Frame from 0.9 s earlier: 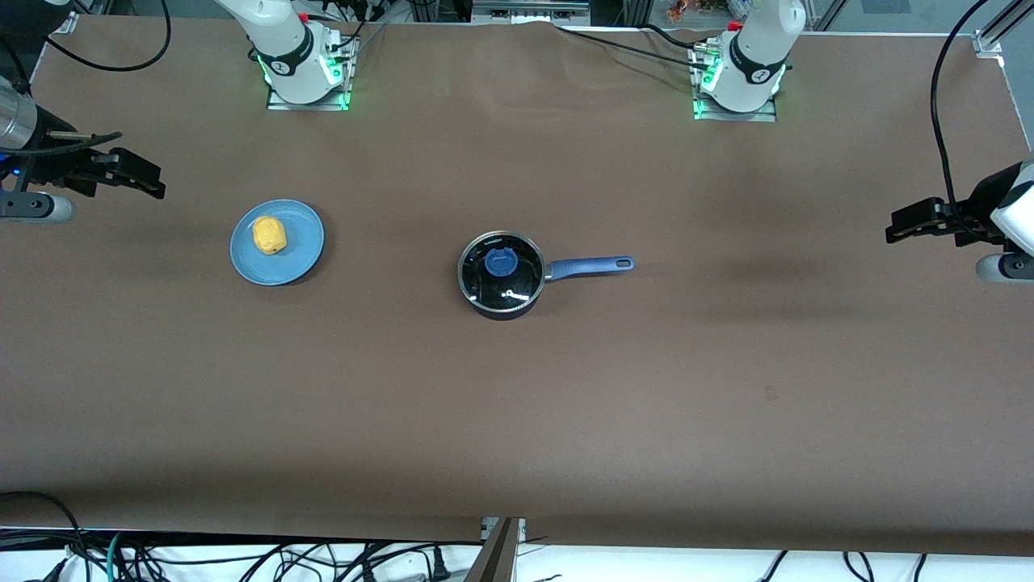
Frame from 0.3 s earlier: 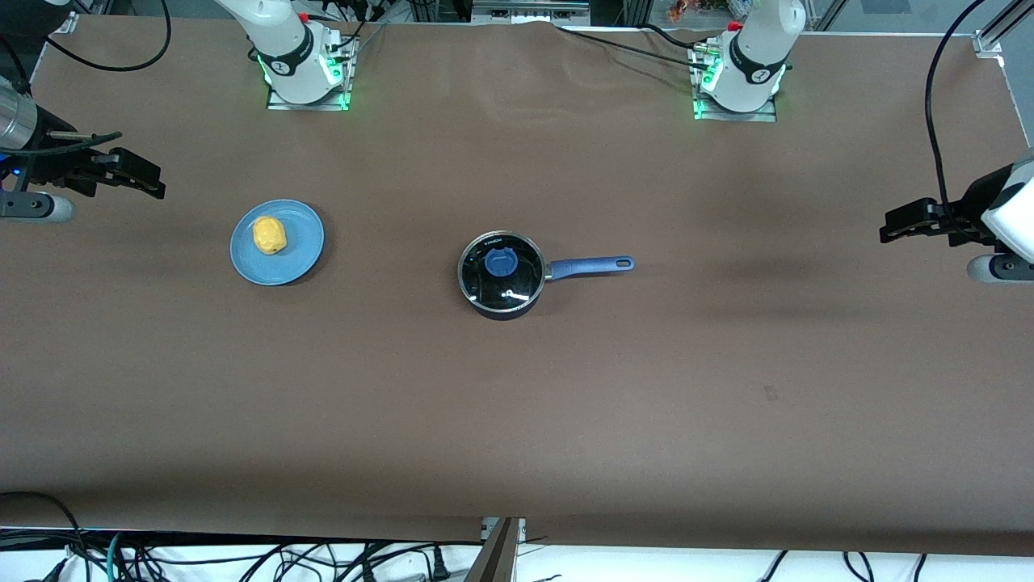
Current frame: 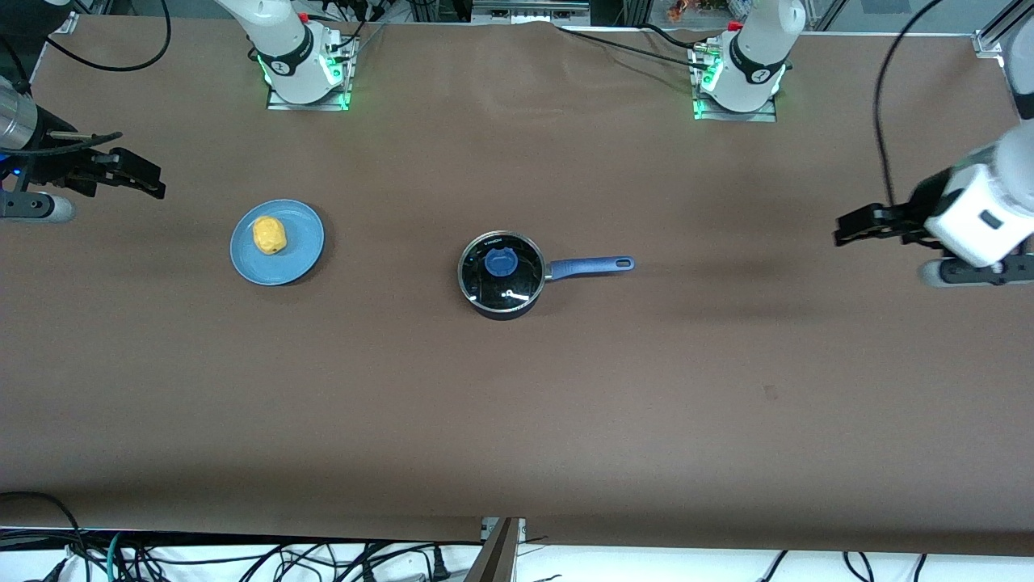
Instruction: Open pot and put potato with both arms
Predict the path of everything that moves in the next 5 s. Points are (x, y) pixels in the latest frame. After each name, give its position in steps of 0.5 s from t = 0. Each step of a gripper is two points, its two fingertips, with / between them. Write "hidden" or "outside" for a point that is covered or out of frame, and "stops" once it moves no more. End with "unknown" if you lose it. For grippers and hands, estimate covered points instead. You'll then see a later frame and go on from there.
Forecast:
glass lid with blue knob: (501, 272) (501, 272) (501, 272) (501, 272) (501, 272) (502, 272) (506, 274) (535, 293) (652, 334) (742, 340) (788, 339)
robot's left gripper: (837, 239)/(898, 237) (658, 257)/(712, 242) (527, 256)/(574, 239) (486, 251)/(528, 233) (479, 262)/(520, 243) (482, 270)/(515, 255) (484, 271)/(510, 260) (505, 286)/(533, 275) (633, 330)/(664, 327) (756, 341)/(783, 346) (780, 331)/(804, 338)
robot's right gripper: (97, 190)/(160, 193) (97, 190)/(160, 193) (98, 190)/(161, 193) (98, 190)/(161, 192) (98, 190)/(161, 192) (98, 190)/(161, 192) (98, 190)/(161, 192) (102, 190)/(165, 192) (138, 198)/(194, 197) (204, 231)/(250, 222) (241, 234)/(281, 223)

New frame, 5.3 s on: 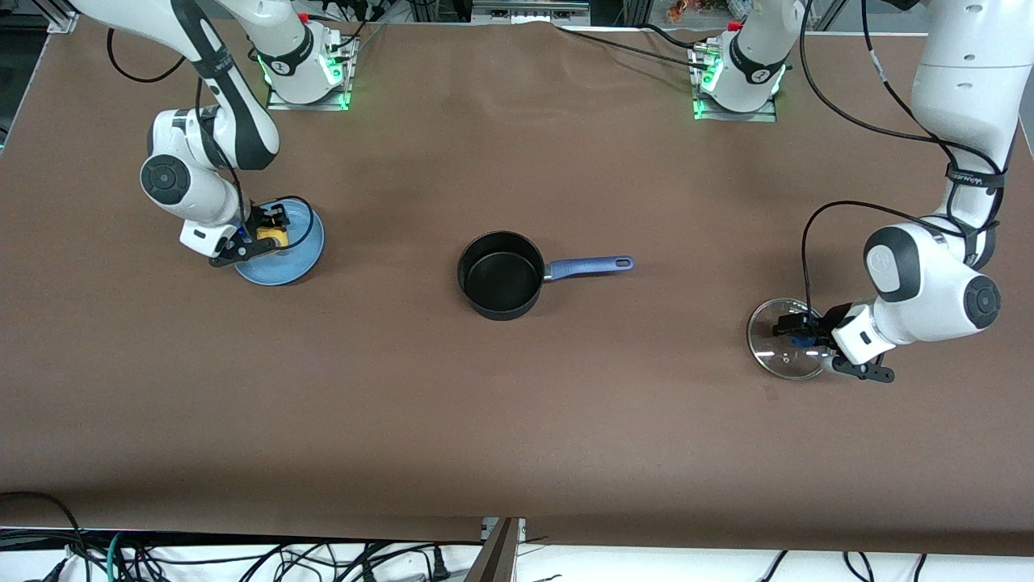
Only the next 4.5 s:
yellow potato: (270, 234) (272, 244) (326, 257) (441, 275) (472, 274) (501, 273) stops
robot's left gripper: (775, 332)/(811, 341) (807, 293)/(856, 295) (848, 238)/(906, 237) (847, 240)/(905, 238) (847, 241)/(905, 239) (848, 242)/(906, 240) (856, 241)/(915, 238) stops
robot's right gripper: (254, 236)/(280, 228) (244, 243)/(270, 235) (300, 251)/(330, 247) (429, 268)/(456, 274) (487, 263)/(512, 270) (487, 268)/(513, 275) (458, 276)/(501, 285) (317, 265)/(372, 278) (163, 234)/(225, 236) (122, 206)/(185, 208)

